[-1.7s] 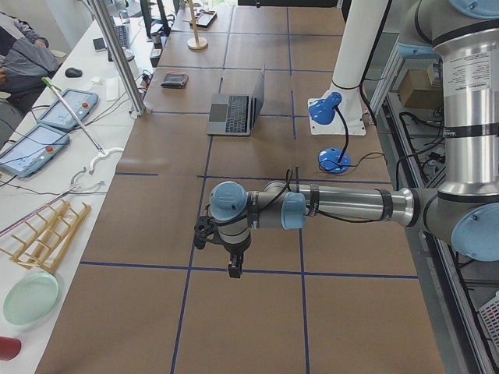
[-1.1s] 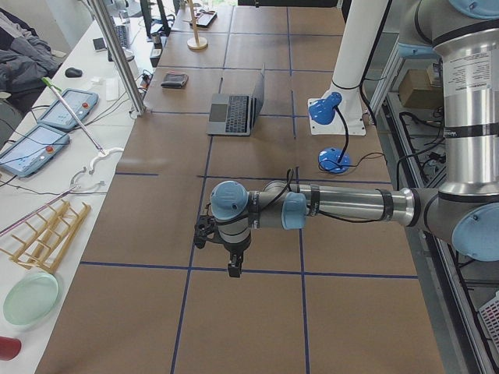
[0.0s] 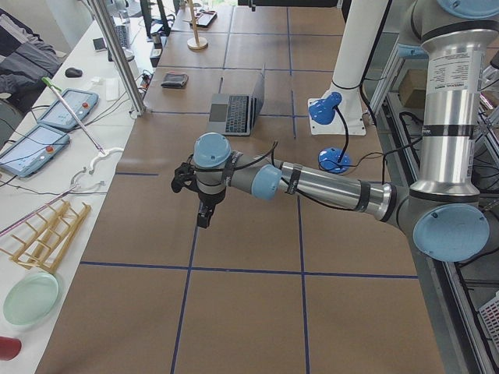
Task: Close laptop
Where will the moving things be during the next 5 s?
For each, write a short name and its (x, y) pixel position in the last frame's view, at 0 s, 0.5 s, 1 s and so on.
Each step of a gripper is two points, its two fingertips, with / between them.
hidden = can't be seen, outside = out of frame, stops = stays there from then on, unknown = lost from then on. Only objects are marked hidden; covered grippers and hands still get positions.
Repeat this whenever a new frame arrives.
left gripper: (202, 228)/(203, 225) (223, 206)/(225, 204) (247, 181)/(248, 179) (268, 155)/(270, 154) (274, 139)/(275, 138) (279, 124)/(280, 122) (277, 117)/(278, 116) (275, 115)/(276, 113) (274, 114)/(275, 113) (270, 113)/(271, 112) (266, 112)/(267, 111)
right gripper: (253, 11)/(254, 10) (257, 27)/(259, 27) (268, 44)/(269, 43) (281, 58)/(282, 57) (282, 63)/(283, 62) (283, 68)/(284, 67) (280, 70)/(281, 69) (274, 71)/(275, 69) (267, 71)/(269, 69) (264, 70)/(265, 69) (261, 70)/(262, 68)

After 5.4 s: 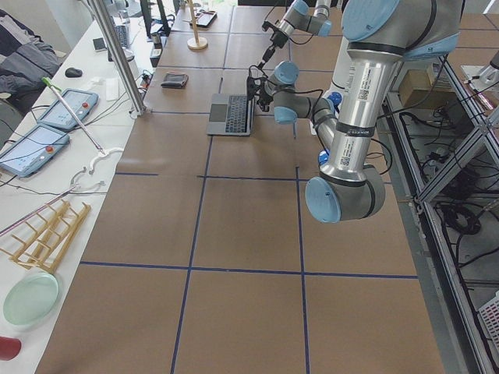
left gripper: (263, 111)/(264, 110) (255, 112)/(257, 110) (247, 112)/(249, 110) (239, 114)/(241, 113) (230, 120)/(232, 119) (225, 127)/(227, 126) (224, 132)/(226, 131) (226, 135)/(228, 133) (228, 137)/(230, 136) (225, 164)/(223, 162) (221, 198)/(216, 194)
right gripper: (258, 69)/(260, 68) (252, 70)/(254, 68) (246, 70)/(247, 69) (239, 73)/(240, 72) (230, 79)/(231, 78) (227, 86)/(228, 86) (228, 84)/(229, 83) (231, 74)/(232, 74) (233, 65)/(235, 64) (239, 45)/(239, 43) (245, 23)/(243, 22)

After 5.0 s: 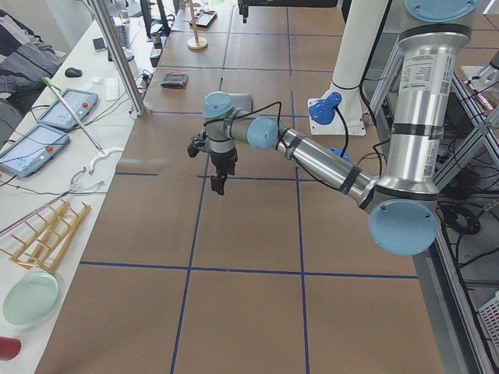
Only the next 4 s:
left gripper: (221, 195)/(215, 191) (229, 225)/(224, 222) (236, 256)/(232, 253) (240, 266)/(236, 263) (241, 268)/(238, 265) (243, 269)/(240, 266) (244, 270)/(242, 267) stops

